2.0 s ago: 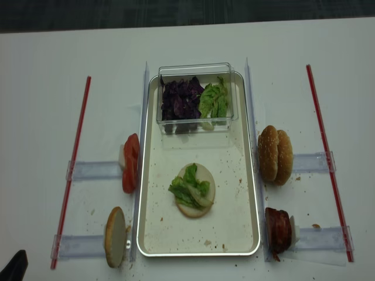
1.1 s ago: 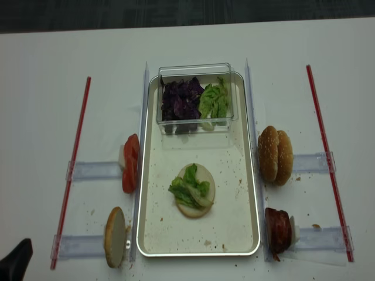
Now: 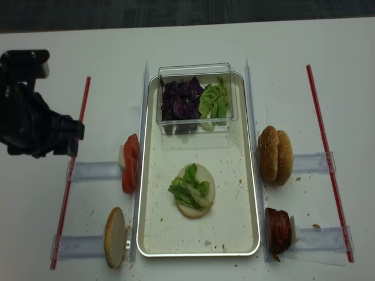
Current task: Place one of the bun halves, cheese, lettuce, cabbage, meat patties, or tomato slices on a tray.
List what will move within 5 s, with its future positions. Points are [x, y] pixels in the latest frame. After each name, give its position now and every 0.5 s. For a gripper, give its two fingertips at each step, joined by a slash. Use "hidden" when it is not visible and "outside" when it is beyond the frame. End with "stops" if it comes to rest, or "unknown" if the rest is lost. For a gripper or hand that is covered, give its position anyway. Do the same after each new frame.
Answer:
black gripper: [40, 156]/[74, 156] [62, 148]/[90, 148] [68, 150]/[96, 150] [87, 149]/[115, 153] [107, 150]/[133, 156] [117, 155]/[143, 161] [123, 159]/[145, 163] [128, 162]/[146, 165] [128, 162]/[139, 164] [131, 161]/[136, 162] [132, 160]/[135, 162]

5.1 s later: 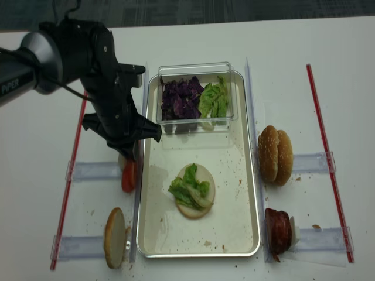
red tomato slice: [133, 158] [134, 146] [135, 133] [166, 132] [186, 141] [199, 175] [198, 179] [196, 182] [195, 184] stops
black gripper: [132, 160]/[135, 162] [132, 146]/[136, 148] [133, 132]/[137, 133] [163, 133]/[166, 131] [182, 143]/[185, 139] [195, 177]/[198, 172] [194, 180]/[197, 175] [192, 182]/[196, 177] stops

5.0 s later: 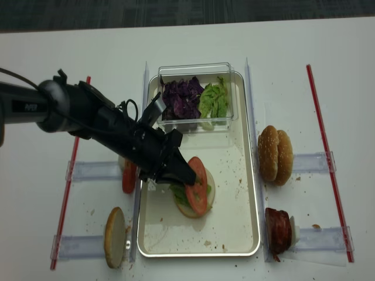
black gripper: [193, 184]/[196, 179] [186, 188]/[199, 179] [180, 191]/[202, 176] [181, 179]/[201, 167] [174, 156]/[197, 145] [168, 136]/[192, 129] [139, 137]/[165, 136] [88, 120]/[119, 126] [60, 118]/[92, 121] [40, 111]/[74, 111] [31, 103]/[67, 103]

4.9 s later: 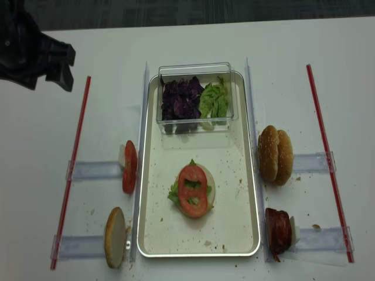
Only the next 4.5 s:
black gripper: [33, 90]/[70, 91] [24, 145]/[56, 143] [10, 194]/[50, 199] [0, 234]/[44, 241] [0, 249]/[37, 252] [0, 249]/[30, 250] stops

